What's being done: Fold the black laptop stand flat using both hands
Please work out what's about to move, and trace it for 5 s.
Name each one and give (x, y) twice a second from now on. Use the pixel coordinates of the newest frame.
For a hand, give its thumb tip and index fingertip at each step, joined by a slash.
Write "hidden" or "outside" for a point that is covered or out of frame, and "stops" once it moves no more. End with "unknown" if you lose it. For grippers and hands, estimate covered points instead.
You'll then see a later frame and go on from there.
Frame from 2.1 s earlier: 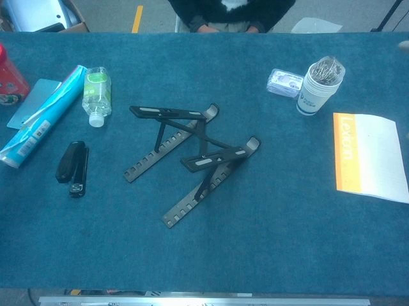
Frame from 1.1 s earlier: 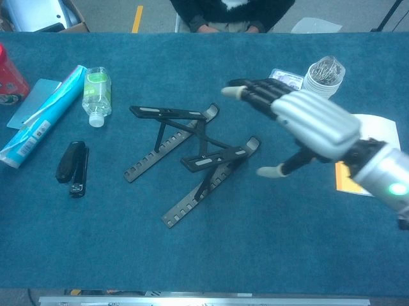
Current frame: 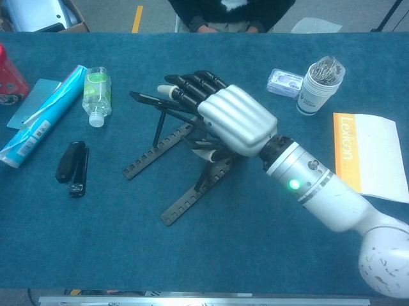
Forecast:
black folding laptop stand: (190, 150) (196, 134) (209, 128) (221, 124) (228, 122) (238, 118) (242, 115) stops
right robot hand: (193, 150)/(158, 89) (224, 121)/(197, 59) (247, 111)/(227, 45) (258, 99)/(243, 32) (267, 93)/(254, 24) (289, 87)/(280, 18) (307, 82)/(302, 12) (317, 77)/(316, 1) (305, 81)/(289, 3) (266, 136)/(235, 70) (267, 153)/(241, 99)

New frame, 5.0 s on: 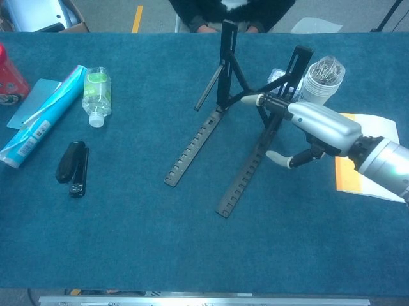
right robot hand: (267, 153)/(241, 99) (270, 152)/(247, 101) (250, 149)/(226, 94) (210, 140)/(187, 84) (198, 129)/(178, 77) (204, 119)/(189, 72) (214, 108)/(197, 50) (224, 93)/(202, 14) (266, 93)/(252, 3) (287, 110)/(276, 17) (285, 132)/(270, 38)

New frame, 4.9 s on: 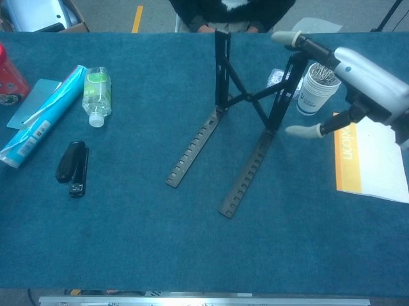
black folding laptop stand: (240, 119) (228, 138) (225, 151) (225, 153) (225, 153) (224, 152) (207, 147) (197, 145) stops
right robot hand: (286, 130)/(272, 37) (278, 144)/(258, 46) (285, 147)/(260, 57) (300, 165)/(252, 106) (288, 163)/(238, 118) (271, 156)/(221, 118) (249, 145)/(199, 110) (240, 138)/(190, 100) (249, 143)/(197, 103) (245, 151)/(193, 115) (239, 157)/(186, 124)
left robot hand: outside outside (4, 130)/(17, 68) (17, 127)/(34, 66) (17, 130)/(36, 70) (10, 129)/(29, 70) (20, 130)/(44, 74) (63, 136)/(97, 90) (112, 148)/(151, 114) (132, 145)/(167, 114) (142, 141)/(175, 110)

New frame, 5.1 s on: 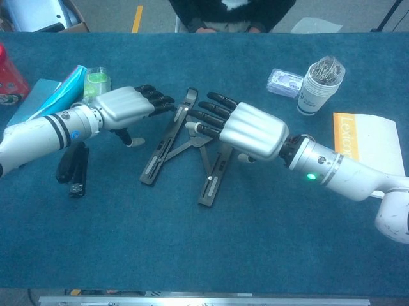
black folding laptop stand: (196, 145) (195, 145) (193, 144) (189, 143) (185, 143) (181, 145) stops
right robot hand: (238, 157)/(185, 125) (234, 158)/(181, 127) (226, 158)/(173, 129) (219, 157)/(165, 127) (210, 154)/(155, 124) (203, 152)/(148, 122) (202, 152)/(146, 119) (209, 161)/(152, 119) (202, 165)/(147, 129) (189, 171)/(132, 149) (197, 170)/(138, 147)
left robot hand: (144, 140)/(176, 109) (148, 139)/(178, 106) (149, 141)/(178, 108) (151, 143)/(180, 110) (150, 148)/(177, 115) (147, 146)/(172, 111) (138, 134)/(164, 97) (111, 102)/(135, 56) (72, 76)/(88, 19) (55, 72)/(68, 11) (55, 75)/(69, 15)

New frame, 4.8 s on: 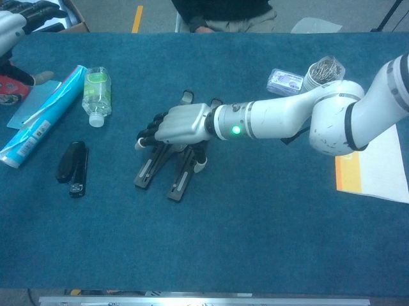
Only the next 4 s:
right robot hand: (195, 171)/(135, 148) (201, 170)/(142, 147) (197, 171)/(140, 148) (195, 171)/(137, 147) (187, 169)/(135, 145) (184, 163)/(137, 140) (193, 141)/(144, 108) (291, 91)/(265, 29) (387, 91)/(388, 13)
left robot hand: (53, 74)/(67, 14) (58, 76)/(71, 17) (56, 75)/(69, 17) (57, 77)/(69, 18) (59, 79)/(72, 21) (59, 80)/(72, 23) (50, 73)/(61, 14) (19, 86)/(27, 27) outside

